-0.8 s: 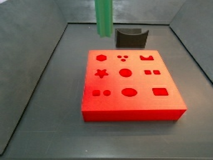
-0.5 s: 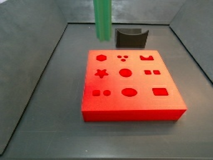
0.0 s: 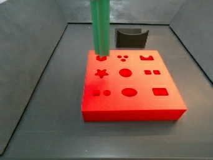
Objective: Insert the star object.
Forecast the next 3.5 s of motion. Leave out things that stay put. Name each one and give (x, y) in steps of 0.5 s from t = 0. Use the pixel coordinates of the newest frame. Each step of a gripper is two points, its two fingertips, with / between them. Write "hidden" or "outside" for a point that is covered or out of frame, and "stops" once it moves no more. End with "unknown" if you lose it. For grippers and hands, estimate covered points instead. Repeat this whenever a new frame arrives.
green star peg: (101, 21) (100, 28) (100, 36) (100, 40) (101, 46) (98, 50) (100, 59) (99, 66)
gripper: outside (112, 8)/(95, 12) (110, 18)/(95, 23) (108, 27)/(94, 32) (109, 32)/(95, 38) (108, 37)/(93, 43) (107, 45)/(93, 51) (110, 60)/(96, 64)

